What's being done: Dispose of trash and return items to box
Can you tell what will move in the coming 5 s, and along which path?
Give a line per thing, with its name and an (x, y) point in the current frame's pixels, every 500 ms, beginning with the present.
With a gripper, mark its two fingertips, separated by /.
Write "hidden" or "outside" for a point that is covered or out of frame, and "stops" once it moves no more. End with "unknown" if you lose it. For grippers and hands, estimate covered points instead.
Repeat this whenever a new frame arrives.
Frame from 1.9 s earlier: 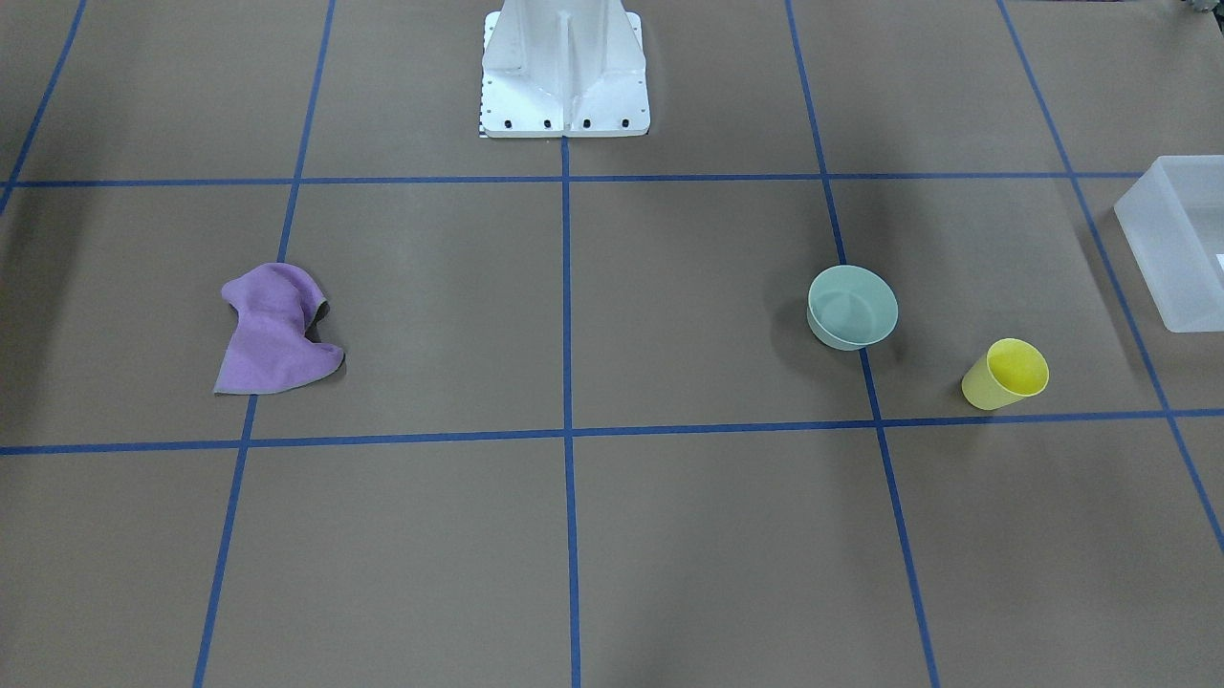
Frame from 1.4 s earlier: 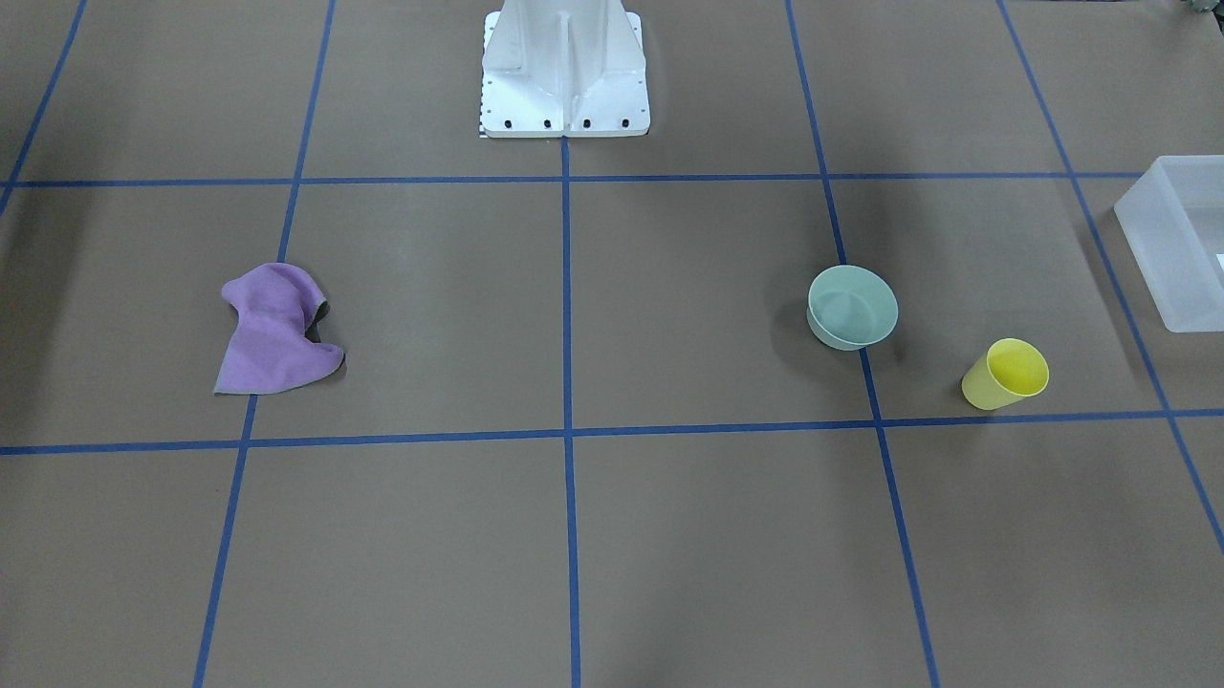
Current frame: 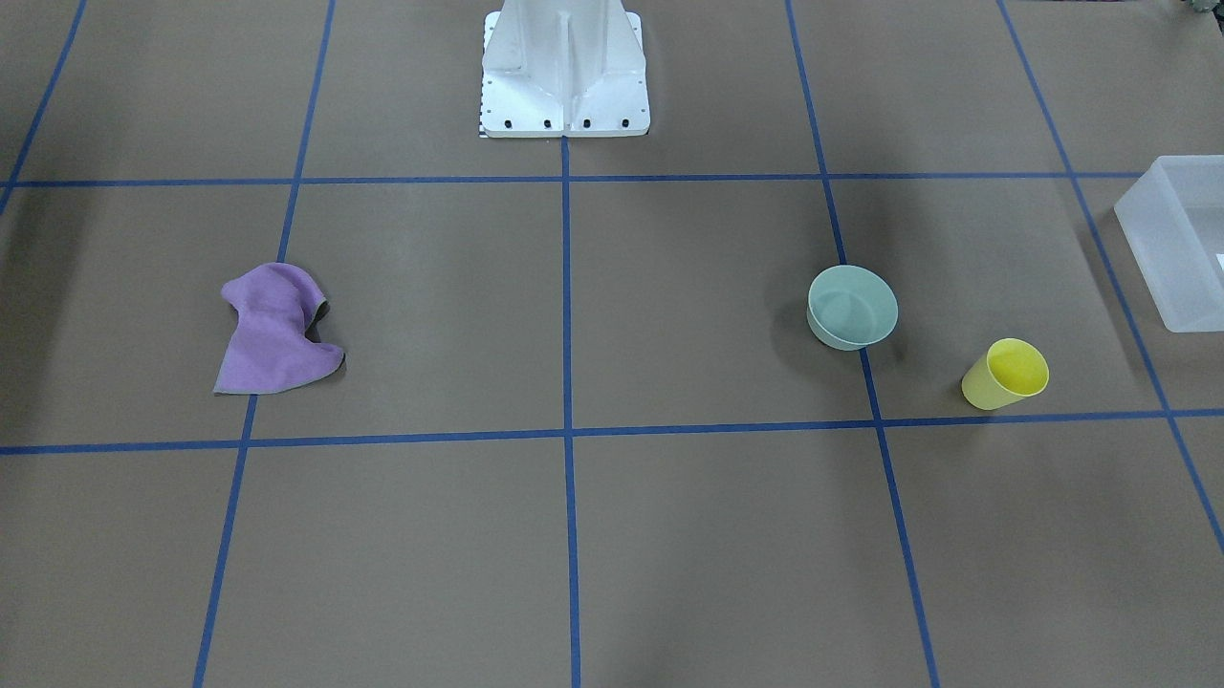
yellow cup: (1006, 375) (1006, 375) (1006, 375) (1006, 375) (1006, 375) (1006, 375) (1010, 373) (1030, 365) (1044, 359) hidden hidden
robot's left gripper: outside outside outside/(1174, 317) (1116, 337)/(1064, 349) (1078, 354)/(1027, 367) (1056, 366)/(1009, 376) (1026, 366)/(997, 371) (1018, 360)/(1016, 360) (1076, 358)/(1075, 358) (1198, 348)/(1197, 349) outside
robot's right gripper: outside outside outside outside outside outside outside outside (33, 256)/outside (190, 272)/(114, 291) (284, 292)/(214, 311)

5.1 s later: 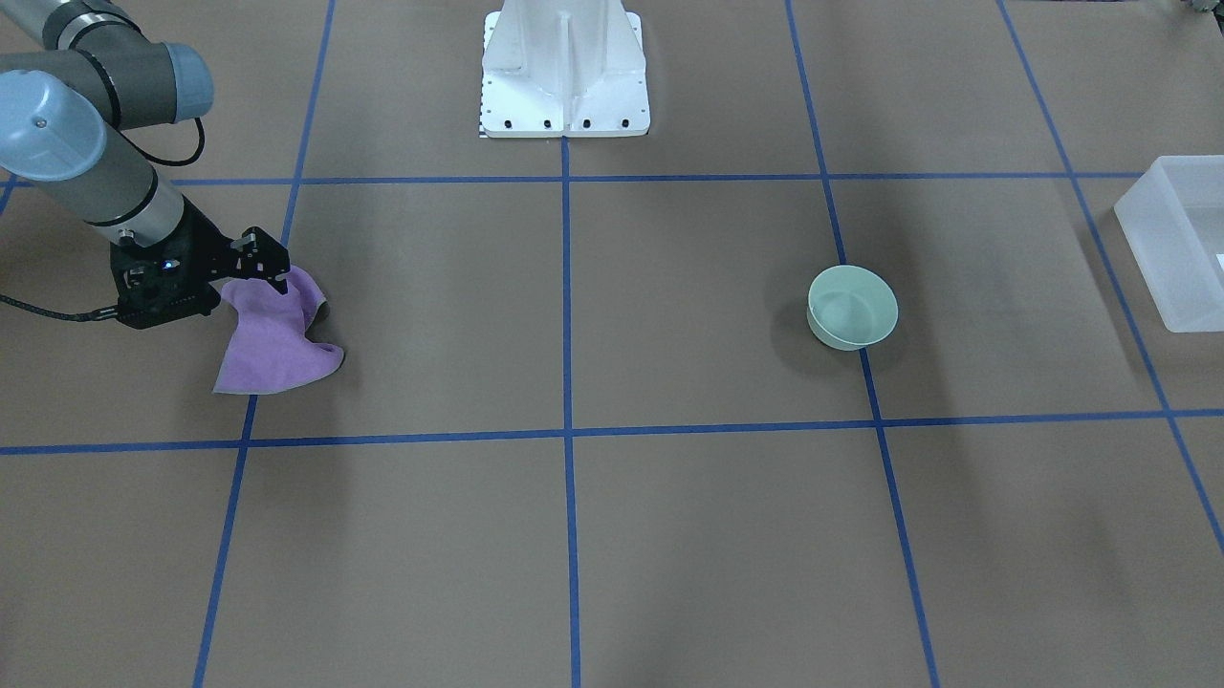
purple cloth: (275, 333) (275, 333) (271, 333) (264, 333) (228, 314) (179, 287) (140, 266) (95, 239) hidden hidden hidden
robot's left gripper: outside outside outside outside outside outside outside outside outside outside (1222, 249)/(1169, 251)
robot's right gripper: (290, 296)/(220, 315) (300, 314)/(248, 328) (276, 325)/(275, 325) (251, 319)/(249, 319) (203, 289)/(201, 289) (164, 268)/(162, 268) (126, 256)/(124, 257) (91, 225)/(88, 225) outside outside outside

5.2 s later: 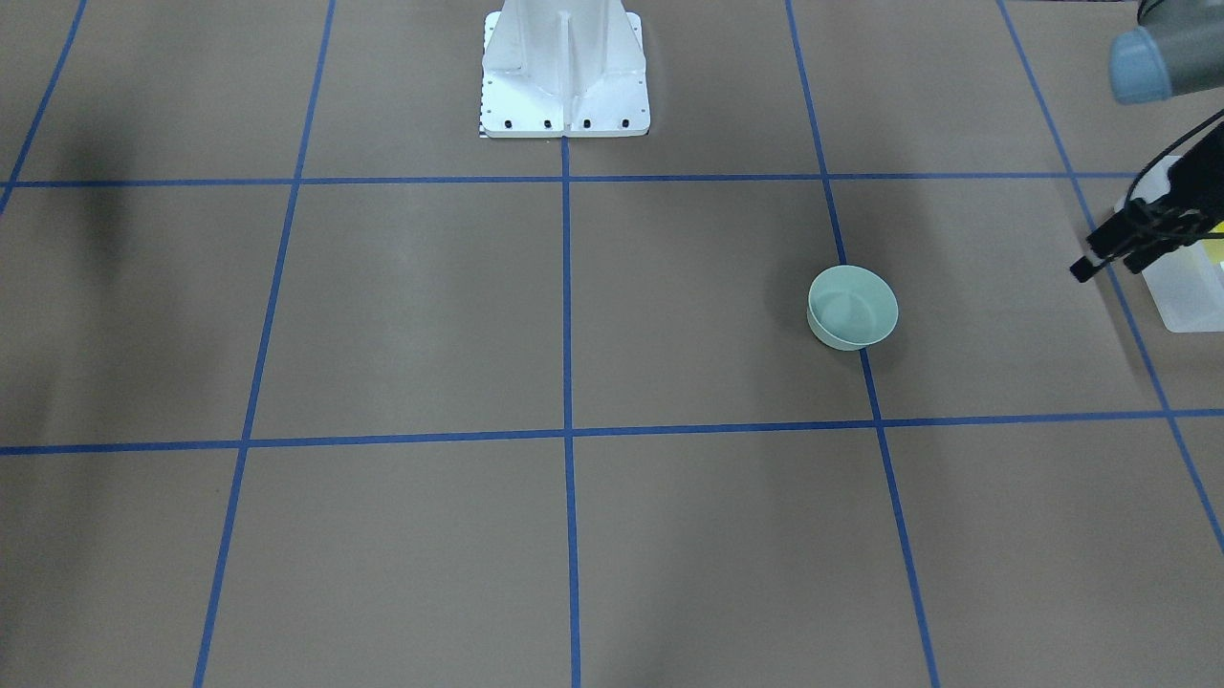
pale green bowl: (851, 308) (851, 308) (851, 308) (844, 300) (831, 286) (875, 282) (1036, 297) (1196, 311) hidden hidden hidden
robot's left gripper: (1130, 270)/(1079, 277) (967, 300)/(916, 309) (910, 300)/(860, 309) (902, 301)/(855, 311) (857, 299)/(854, 299) (870, 275)/(869, 276) (1009, 300)/(1008, 301) outside outside outside outside

